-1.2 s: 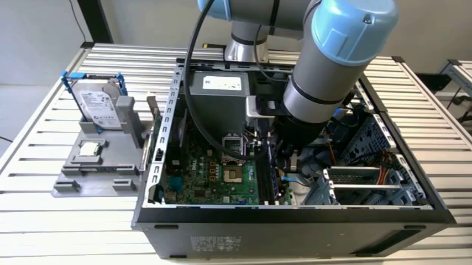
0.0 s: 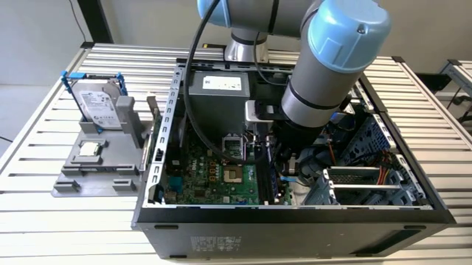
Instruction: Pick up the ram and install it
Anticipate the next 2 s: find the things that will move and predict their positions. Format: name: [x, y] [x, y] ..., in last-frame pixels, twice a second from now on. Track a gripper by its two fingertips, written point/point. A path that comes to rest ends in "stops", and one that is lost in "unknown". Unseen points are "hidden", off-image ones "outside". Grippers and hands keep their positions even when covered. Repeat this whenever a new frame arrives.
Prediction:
gripper: [274, 172]/[274, 174] [274, 165]/[274, 168] [274, 158]/[275, 161] [276, 153]/[277, 156] [277, 149]/[278, 152]

